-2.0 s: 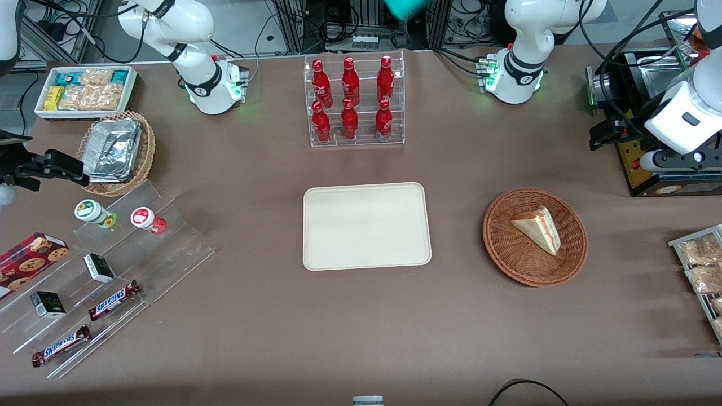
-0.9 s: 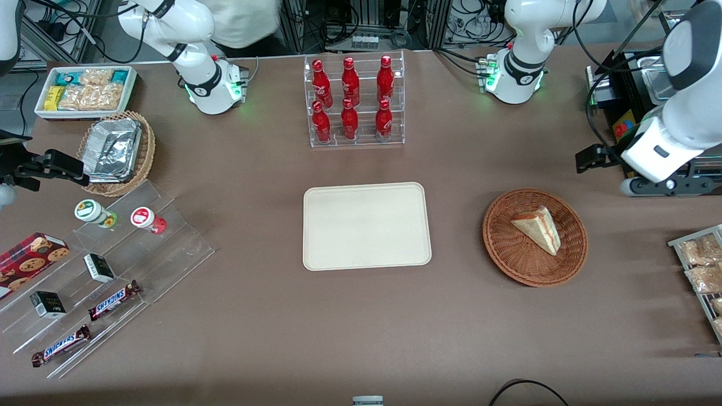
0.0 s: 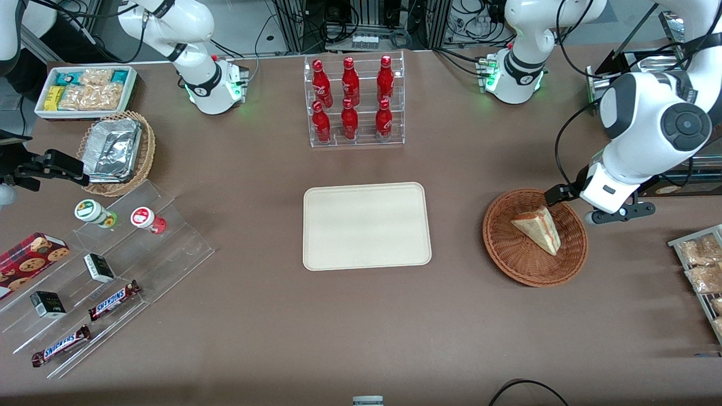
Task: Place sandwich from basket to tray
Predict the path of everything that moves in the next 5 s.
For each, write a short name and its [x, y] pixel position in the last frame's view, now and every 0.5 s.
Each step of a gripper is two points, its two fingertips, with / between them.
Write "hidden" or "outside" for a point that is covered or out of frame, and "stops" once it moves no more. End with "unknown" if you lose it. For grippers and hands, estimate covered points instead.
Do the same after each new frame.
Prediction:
triangular sandwich: [538, 229] [538, 229] [538, 229] [538, 229] [538, 229] [538, 229] [539, 228] [540, 224] [526, 220] [488, 221] [438, 220]
gripper: [550, 203]/[585, 197] [545, 215]/[572, 198] [544, 227]/[564, 204] [538, 231]/[557, 209] [534, 232]/[552, 210] [529, 230]/[547, 210] [533, 225]/[540, 218] [539, 217]/[542, 213] [528, 208]/[532, 204] [483, 207]/[487, 204] [425, 204]/[431, 202]

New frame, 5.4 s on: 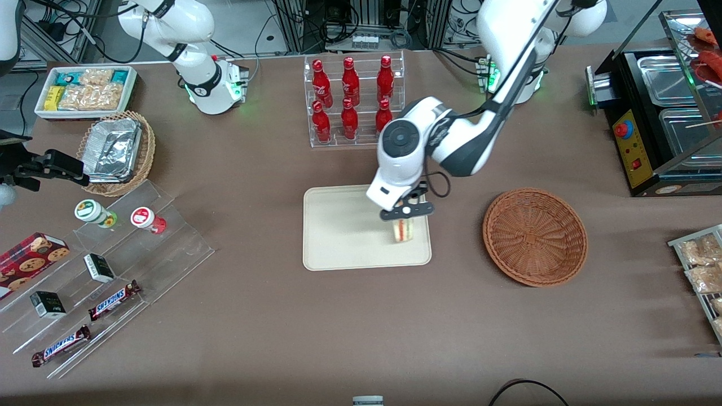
triangular sandwich: [402, 220] [388, 222] [374, 223] [363, 225] stops
gripper: [398, 202]/[403, 201] [373, 202]/[378, 202] [365, 208]/[370, 208] [362, 212]/[367, 212] [363, 213]/[368, 212] [354, 213]/[376, 211] [346, 212]/[377, 209] [350, 201]/[384, 197] [371, 204]/[407, 200] [419, 214]/[458, 209] [464, 217]/[504, 213]

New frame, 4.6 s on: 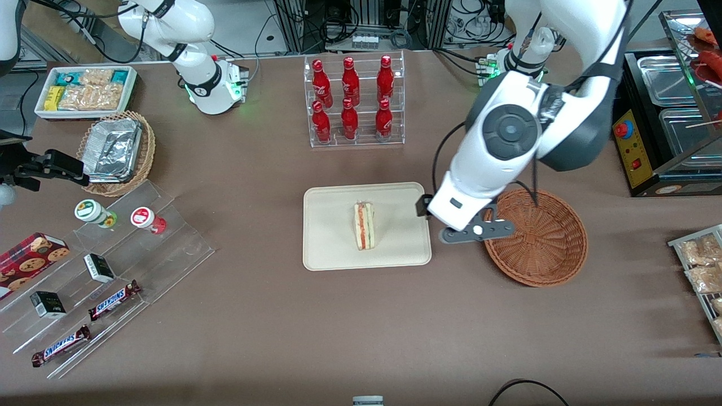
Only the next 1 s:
gripper: [429, 216]/[468, 211] [481, 216]/[522, 214] [537, 195]/[579, 194]

